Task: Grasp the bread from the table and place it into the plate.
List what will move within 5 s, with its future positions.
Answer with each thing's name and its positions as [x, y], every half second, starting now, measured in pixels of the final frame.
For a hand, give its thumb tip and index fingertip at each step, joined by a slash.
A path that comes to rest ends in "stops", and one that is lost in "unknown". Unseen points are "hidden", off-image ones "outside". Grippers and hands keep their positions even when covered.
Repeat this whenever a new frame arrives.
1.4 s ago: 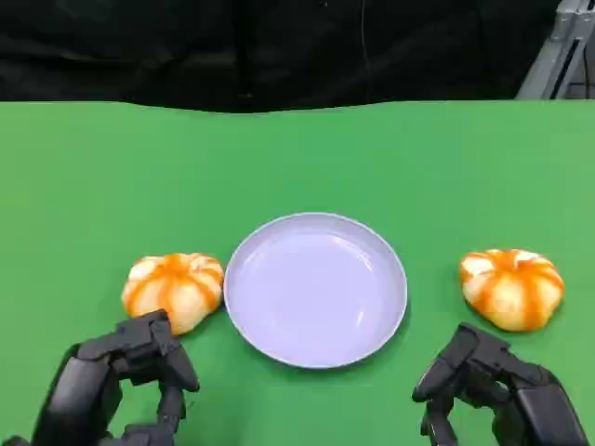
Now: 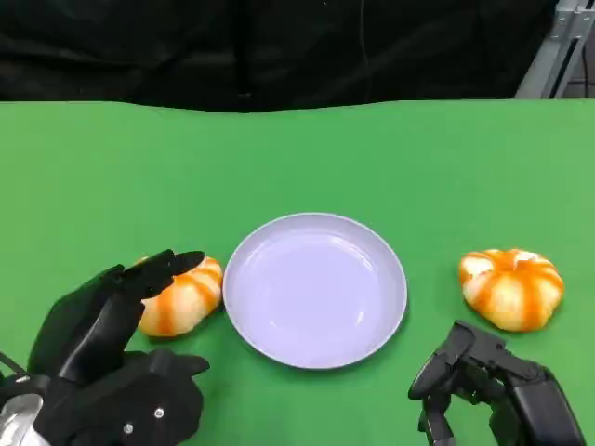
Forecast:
orange striped bread: [173, 293] [173, 293] [173, 293] [173, 293] [168, 266] [211, 239] [274, 235] [329, 238] [326, 269] [324, 293] [324, 298]
left robot hand: [208, 364]/[204, 256] [197, 350]/[197, 260] [185, 336]/[190, 264] [174, 324]/[189, 269] [166, 306]/[183, 249] [215, 285]/[221, 225] [265, 274]/[280, 223] [290, 269]/[329, 230] [274, 285]/[312, 228] [247, 303]/[272, 243] [196, 346]/[216, 304]
right robot hand: [421, 427]/[411, 397] [418, 431]/[407, 399] [415, 435]/[404, 401] [414, 439]/[403, 404] [416, 440]/[404, 405] [414, 440]/[403, 405] [413, 440]/[401, 406] [413, 440]/[401, 407] [413, 440]/[401, 406] [415, 440]/[403, 406] [418, 440]/[406, 405]

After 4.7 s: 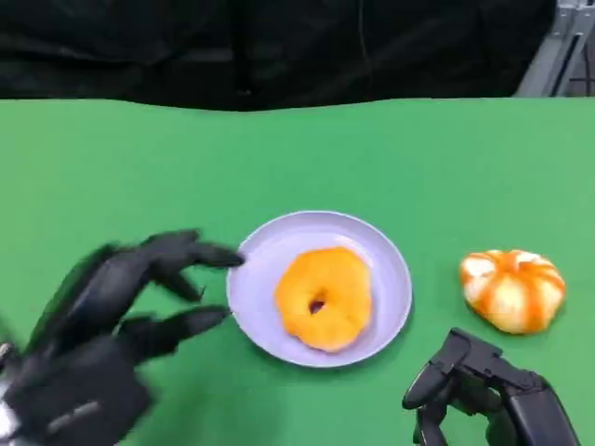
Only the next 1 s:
left robot hand: [229, 311]/[244, 259] [175, 369]/[197, 334] [175, 400]/[187, 363]

